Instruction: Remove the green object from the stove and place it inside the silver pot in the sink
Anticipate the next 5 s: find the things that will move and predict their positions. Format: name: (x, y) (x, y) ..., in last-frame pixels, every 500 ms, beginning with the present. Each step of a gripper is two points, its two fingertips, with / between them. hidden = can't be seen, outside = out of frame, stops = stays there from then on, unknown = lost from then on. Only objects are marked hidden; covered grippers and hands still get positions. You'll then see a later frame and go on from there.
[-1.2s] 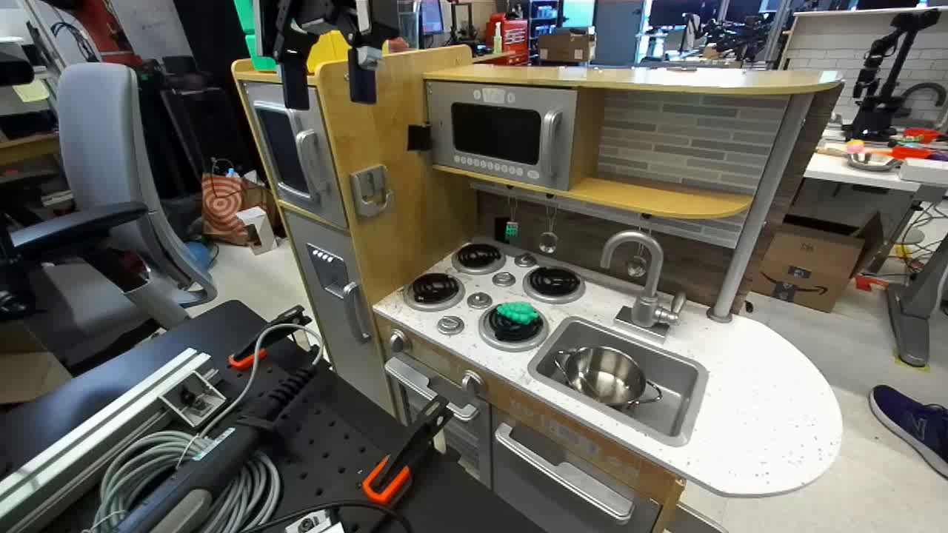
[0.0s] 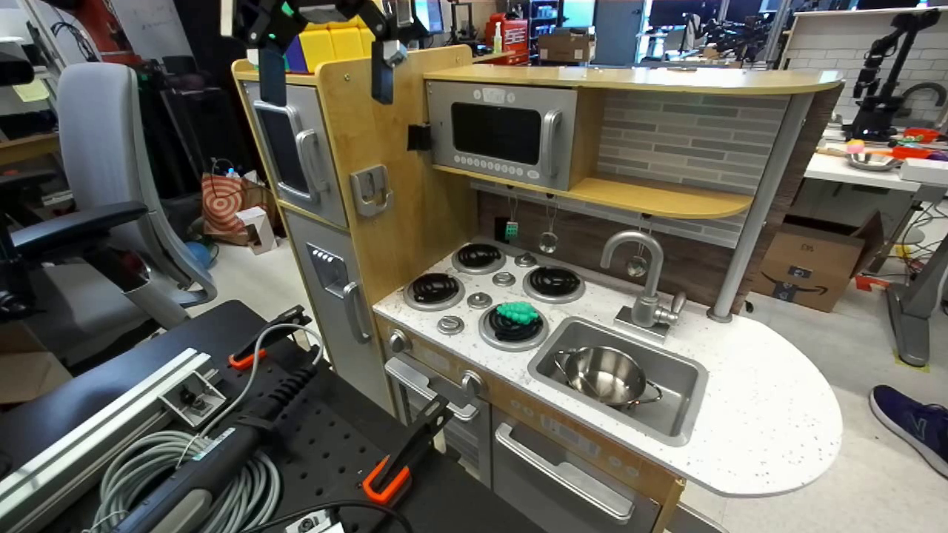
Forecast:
gripper: (383, 100)/(282, 104) (440, 126)/(372, 125) (483, 188)/(430, 181) (492, 185)/(449, 170) (514, 215)/(486, 188) (511, 225)/(492, 193) (446, 282)/(452, 243) (451, 269)/(473, 233) (469, 269)/(492, 233) (480, 280)/(501, 247) (491, 294)/(514, 264)

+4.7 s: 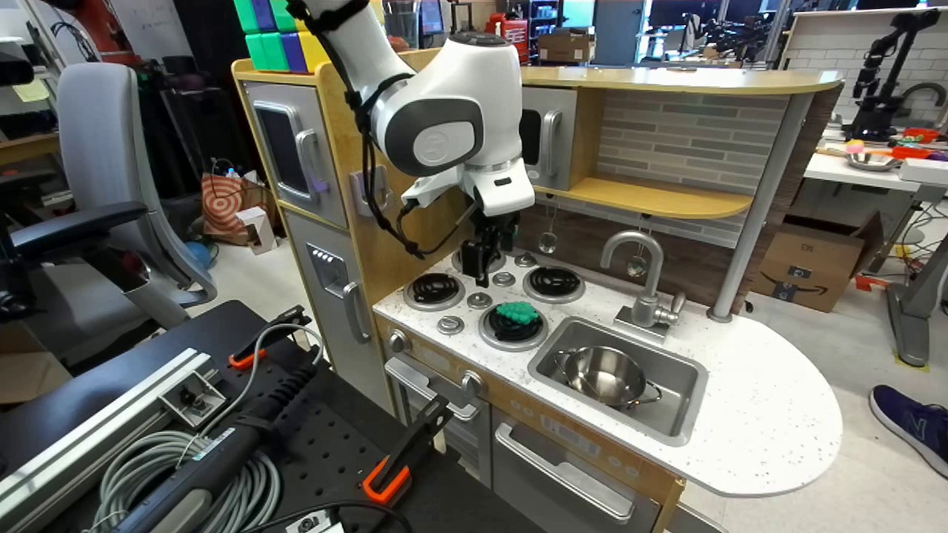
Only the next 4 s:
green toy grapes: (517, 312) (517, 312) (517, 312) (517, 312) (518, 312) (518, 311) (545, 316) (599, 331) (604, 342)
gripper: (484, 284)/(506, 252) (495, 297)/(519, 268) (502, 302)/(527, 275) (504, 313)/(530, 287) (508, 318)/(530, 296) (512, 312)/(524, 301) (541, 317)/(551, 307) (597, 332)/(610, 321) (597, 342)/(611, 332)

